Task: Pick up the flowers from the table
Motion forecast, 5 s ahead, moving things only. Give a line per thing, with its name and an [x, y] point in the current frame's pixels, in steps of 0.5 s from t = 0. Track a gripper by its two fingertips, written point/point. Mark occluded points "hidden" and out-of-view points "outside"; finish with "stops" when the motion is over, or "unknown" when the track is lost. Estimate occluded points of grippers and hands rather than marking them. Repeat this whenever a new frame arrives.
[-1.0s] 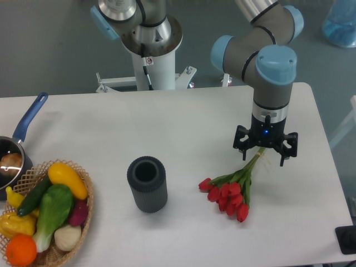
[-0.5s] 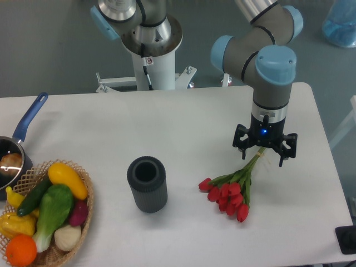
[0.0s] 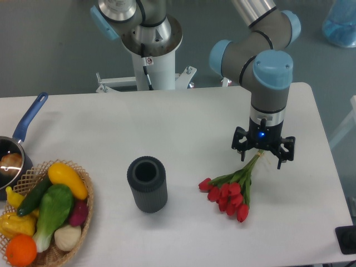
gripper: [277, 166]/[244, 159] [269, 157]/[241, 145] [265, 157]/[238, 145] [266, 159]/[240, 146] [270, 164]/[244, 150] [269, 166]/[243, 152] [264, 165]/[239, 150] [263, 165]/[239, 150] [259, 165]/[241, 154] [254, 162]/[247, 158] [257, 162]/[252, 159]

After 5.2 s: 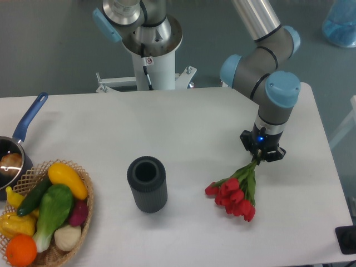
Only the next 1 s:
bunch of red tulips: [239, 187] [246, 192] [274, 195]
gripper: [258, 162]/[253, 159] [262, 166]/[257, 163] [289, 166]/[282, 164]

